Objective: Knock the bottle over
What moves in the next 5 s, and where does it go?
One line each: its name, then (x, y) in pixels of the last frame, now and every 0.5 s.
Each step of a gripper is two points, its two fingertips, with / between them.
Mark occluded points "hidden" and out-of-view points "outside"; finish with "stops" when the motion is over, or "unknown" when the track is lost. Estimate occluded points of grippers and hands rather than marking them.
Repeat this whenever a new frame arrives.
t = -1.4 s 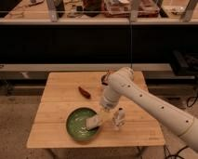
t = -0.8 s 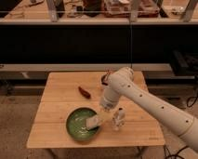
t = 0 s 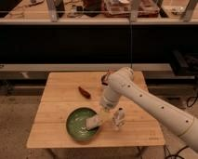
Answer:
robot's right gripper: (102, 105)/(102, 122) (102, 105)/(102, 122) (102, 102)/(102, 119) (111, 81)/(111, 99) (149, 92)/(148, 112) (152, 95)/(151, 115) (157, 102)/(154, 124) (160, 110)/(154, 133) (155, 125)/(152, 136) (145, 137)/(144, 139) (128, 131)/(128, 133)

